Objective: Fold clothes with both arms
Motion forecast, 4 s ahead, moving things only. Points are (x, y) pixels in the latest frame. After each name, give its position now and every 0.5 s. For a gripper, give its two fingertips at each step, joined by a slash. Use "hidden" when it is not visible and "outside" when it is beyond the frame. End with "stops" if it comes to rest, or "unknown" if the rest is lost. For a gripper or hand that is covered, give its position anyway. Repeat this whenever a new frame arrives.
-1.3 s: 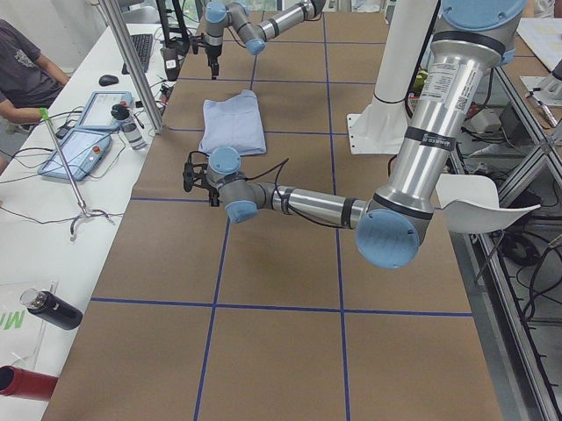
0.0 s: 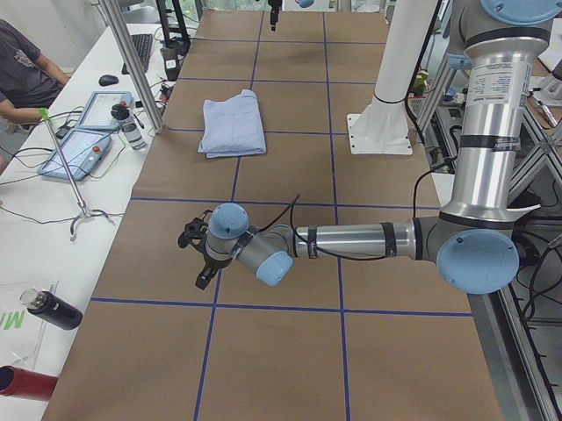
robot's left gripper: (207, 285)/(223, 261) (212, 286)/(227, 260) (217, 276)/(232, 250) (224, 277)/(239, 251) stops
robot's right gripper: (276, 30)/(278, 22) (281, 29)/(284, 21) (283, 27)/(284, 20) (285, 25)/(286, 17) stops

